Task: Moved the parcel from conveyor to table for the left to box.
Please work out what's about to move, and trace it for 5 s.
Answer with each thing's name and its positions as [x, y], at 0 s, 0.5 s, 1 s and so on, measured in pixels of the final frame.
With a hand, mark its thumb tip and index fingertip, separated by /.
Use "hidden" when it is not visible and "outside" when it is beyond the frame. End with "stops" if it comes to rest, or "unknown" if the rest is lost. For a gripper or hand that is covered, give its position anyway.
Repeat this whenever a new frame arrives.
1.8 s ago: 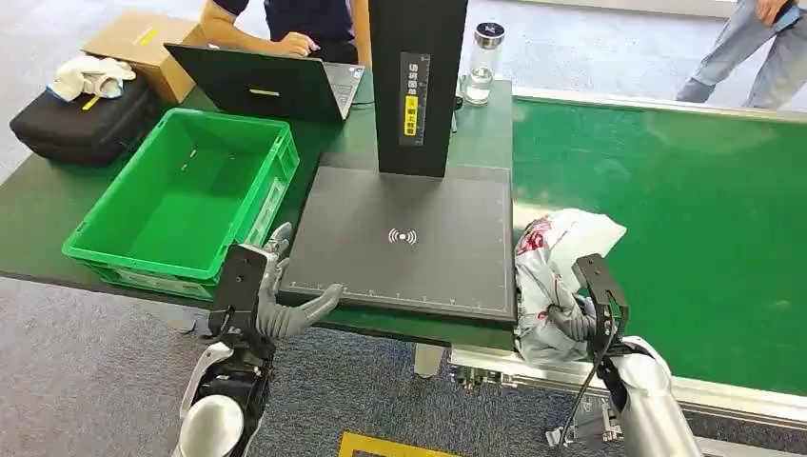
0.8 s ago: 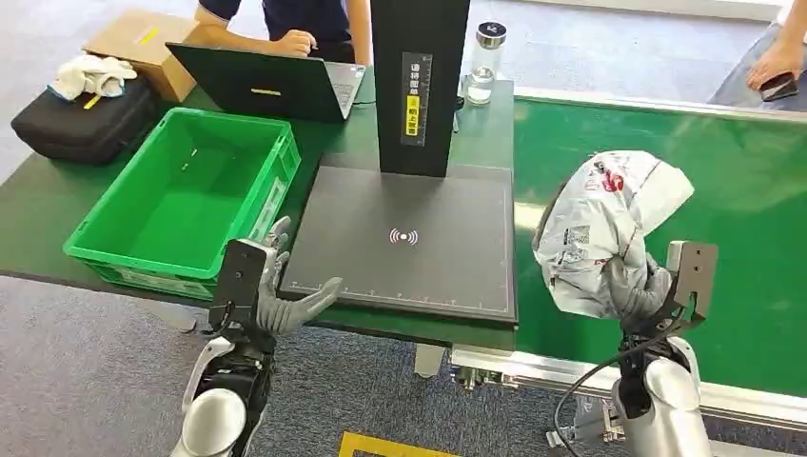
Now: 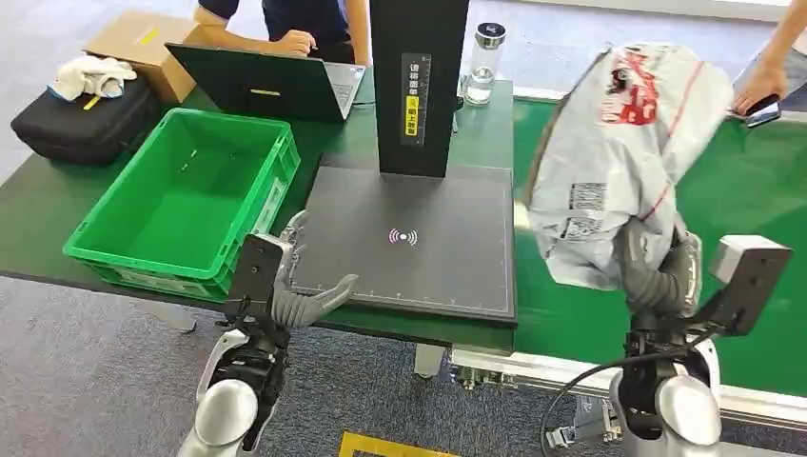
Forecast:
white plastic parcel with red print: [622, 164] [460, 196] [449, 237] [452, 261] [465, 257] [461, 247] [454, 245] [441, 247] stops
white plastic parcel with red print: hidden hidden hidden hidden hidden hidden hidden hidden [805, 240] [803, 254] [799, 274]
left robot hand: [354, 276]/[305, 212] [372, 282]/[325, 215] [381, 284]/[336, 215] [385, 286]/[343, 215] [385, 287]/[343, 216] [386, 287]/[343, 216] [387, 283]/[345, 212] [389, 285]/[347, 211] stops
right robot hand: [629, 230]/[661, 206] [496, 236]/[521, 212] [479, 265]/[503, 240] [478, 282]/[499, 256] [493, 278]/[512, 250] [490, 266]/[510, 241] [481, 265]/[500, 238] [457, 281]/[485, 234] [456, 278]/[488, 222] [519, 226]/[572, 169] [572, 229]/[640, 175]

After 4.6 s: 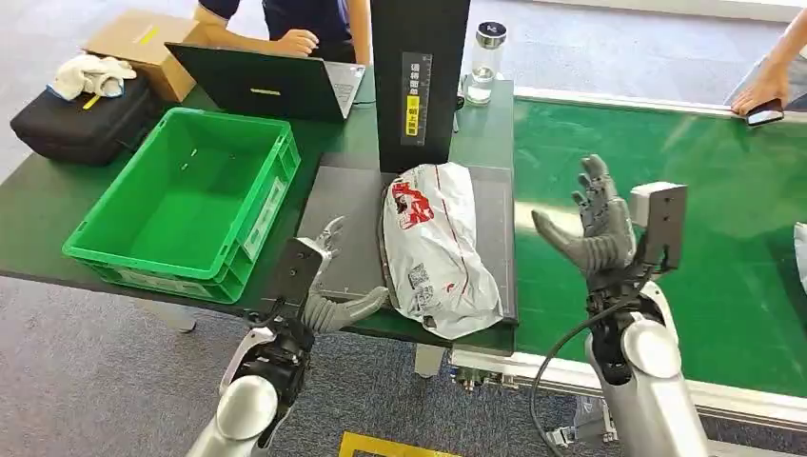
white plastic parcel with red print: [802, 258] [798, 278] [795, 286] [791, 295] [788, 301] [784, 302] [780, 304] [775, 304] [771, 305] [767, 305] [760, 304]
left robot hand: [385, 290]/[342, 218] [388, 289]/[347, 213] [391, 286]/[352, 213] [393, 283]/[357, 213] [395, 285]/[361, 217] [394, 294]/[361, 225] [394, 302]/[362, 233] [404, 312]/[374, 240] [421, 322]/[393, 246] [438, 332]/[413, 252] [450, 340]/[430, 260]
right robot hand: [535, 213]/[593, 157] [581, 234]/[652, 179] [579, 239]/[649, 182] [576, 244]/[647, 185] [580, 247]/[653, 189] [592, 246]/[673, 194] [604, 245]/[692, 199] [618, 263]/[708, 226] [633, 292]/[721, 269] [648, 322]/[735, 312] [648, 323]/[733, 317]

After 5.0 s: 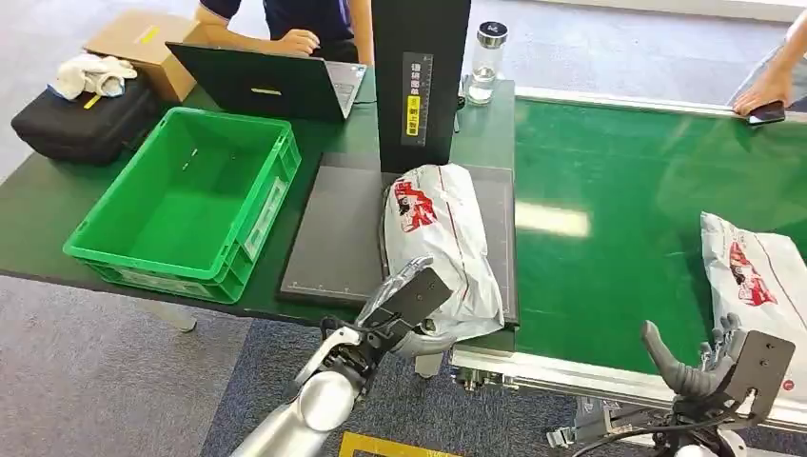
white plastic parcel with red print: [440, 251] [440, 251] [440, 251] [440, 251] [441, 253] [450, 261] [455, 259] [439, 243] [396, 209] [324, 183] [241, 182]
white plastic parcel with red print: [760, 304] [753, 303] [745, 302] [738, 301] [729, 298] [720, 298] [710, 296] [699, 295] [689, 294] [679, 293] [670, 292]
left robot hand: [450, 340]/[430, 260] [443, 323]/[411, 250] [440, 316]/[406, 249] [441, 325]/[412, 253] [439, 327]/[419, 261] [433, 324]/[417, 281] [429, 310]/[416, 272] [404, 284]/[395, 249] [347, 242]/[341, 216] [274, 211]/[269, 194] [197, 207]/[191, 192]
right robot hand: [648, 323]/[733, 317] [636, 307]/[721, 292] [627, 303]/[710, 283] [621, 301]/[705, 279] [619, 300]/[703, 276] [625, 304]/[712, 280] [630, 306]/[719, 283] [636, 310]/[727, 286] [645, 317]/[741, 292] [665, 330]/[768, 304] [671, 335]/[778, 311]
standing person's hand: [764, 100]/[739, 115] [764, 100]/[739, 115] [764, 100]/[739, 114] [749, 64]/[726, 77] [753, 45]/[734, 59] [744, 29]/[725, 43] outside outside outside outside outside

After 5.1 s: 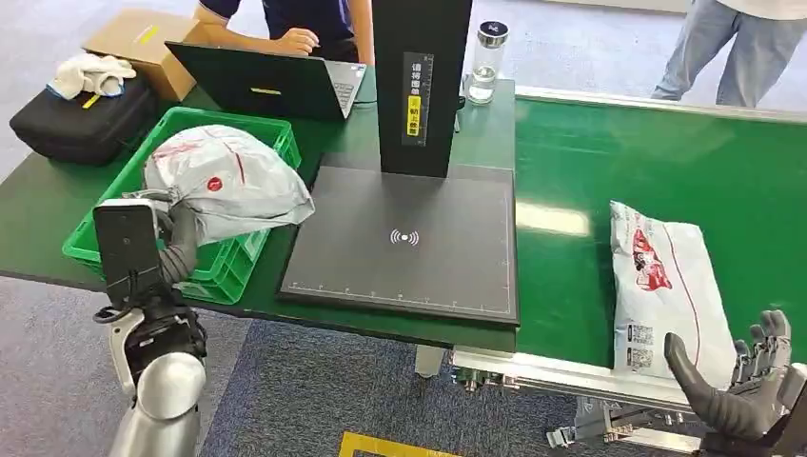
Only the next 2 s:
white plastic parcel with red print: [224, 183] [170, 199] [212, 225] stops
white plastic parcel with red print: [668, 292] [659, 290] [649, 289] [640, 288] [632, 287]
left robot hand: [182, 207]/[175, 192] [136, 222]/[127, 207] [192, 212]/[126, 178] [208, 216]/[125, 173] [222, 218]/[125, 169]
right robot hand: [671, 336]/[779, 312] [672, 332]/[782, 308] [671, 331]/[778, 306] [662, 327]/[767, 300] [656, 324]/[758, 295]

